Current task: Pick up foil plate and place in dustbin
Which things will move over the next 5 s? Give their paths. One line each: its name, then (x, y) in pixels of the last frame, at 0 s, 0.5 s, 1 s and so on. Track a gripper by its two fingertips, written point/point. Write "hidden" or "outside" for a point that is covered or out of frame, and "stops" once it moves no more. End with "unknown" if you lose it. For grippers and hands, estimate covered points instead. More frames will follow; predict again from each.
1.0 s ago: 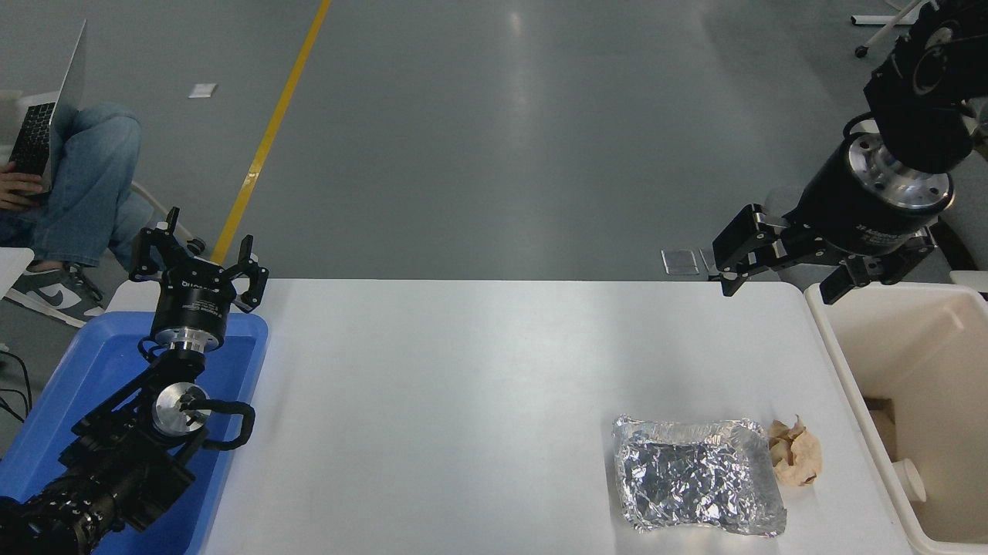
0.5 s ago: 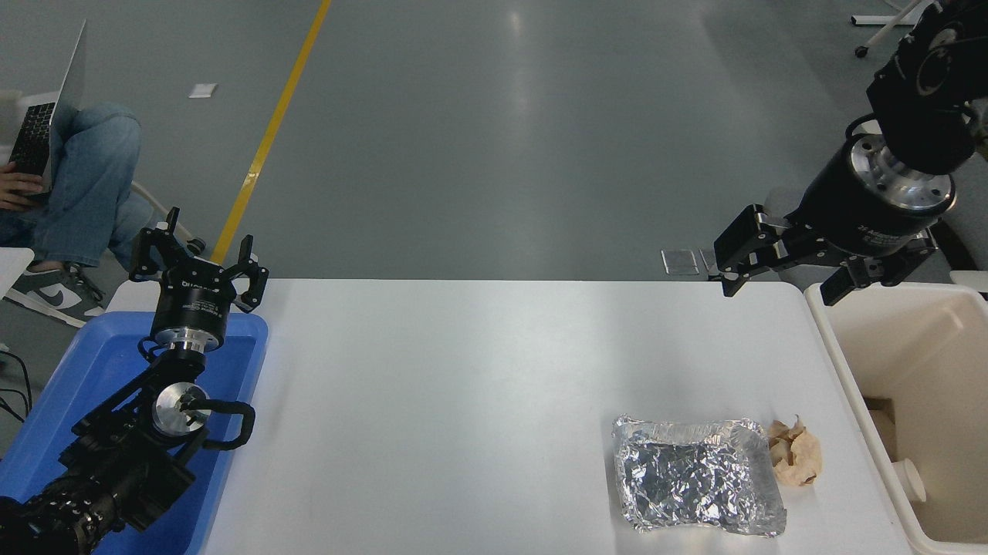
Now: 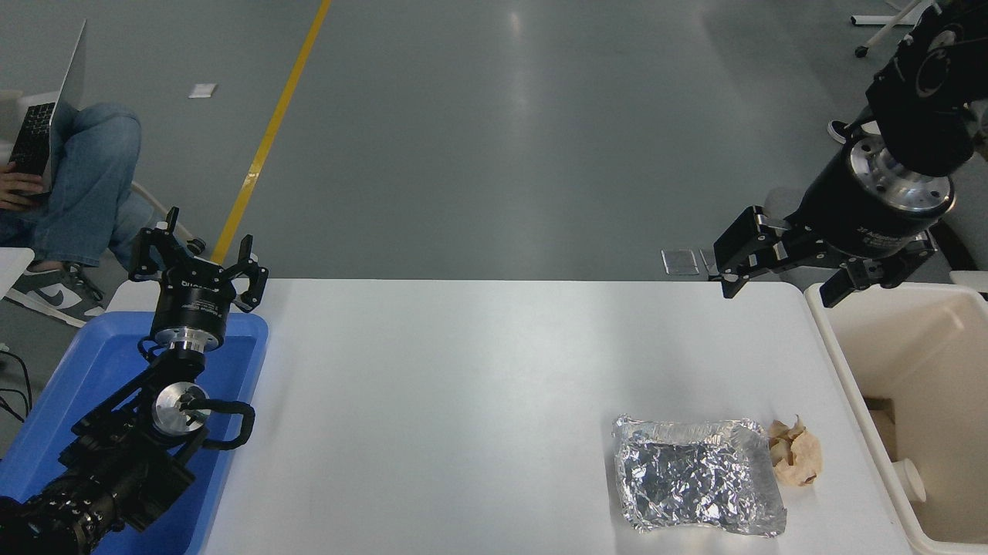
crinkled aluminum foil plate: (698, 475) (698, 475) (698, 475) (698, 475) (698, 475) (698, 475) (698, 474) (699, 470) (687, 448) (673, 400) (670, 306)
robot's right gripper: (738, 292)/(830, 299) (740, 301)/(832, 309) (748, 346)/(838, 358) (773, 404)/(852, 412) (745, 482)/(812, 488) (748, 492)/(803, 496) (776, 498)/(776, 498) (773, 502)/(773, 502) (770, 482)/(770, 482) (762, 440)/(762, 440) (774, 325)/(774, 325)

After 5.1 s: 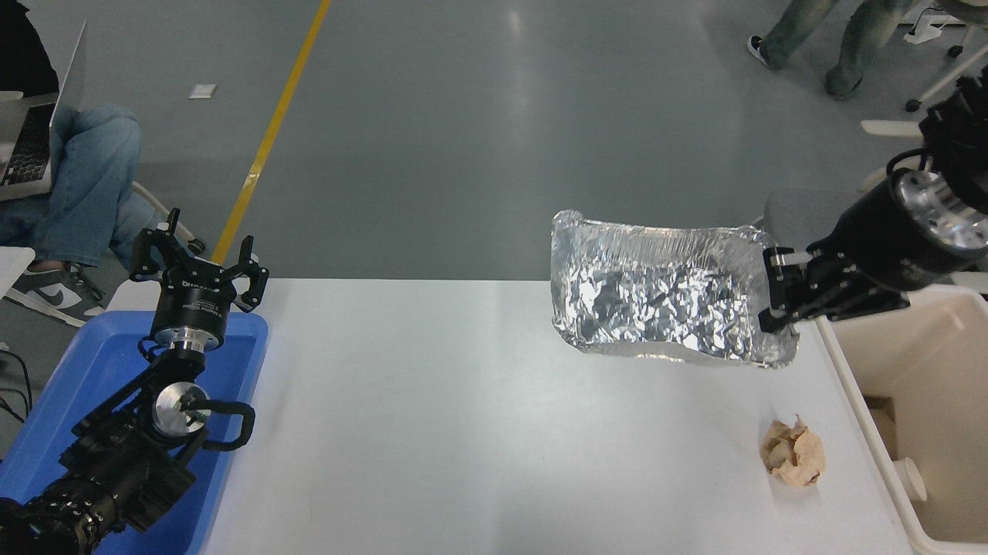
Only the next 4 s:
crinkled aluminum foil plate: (670, 290) (704, 231) (866, 205) (960, 232) (983, 285) (984, 330) hidden hidden hidden
robot's right gripper: (777, 310)/(777, 310) (808, 275)/(808, 275) (964, 272)/(964, 272) outside outside outside outside outside (914, 314)/(986, 357)

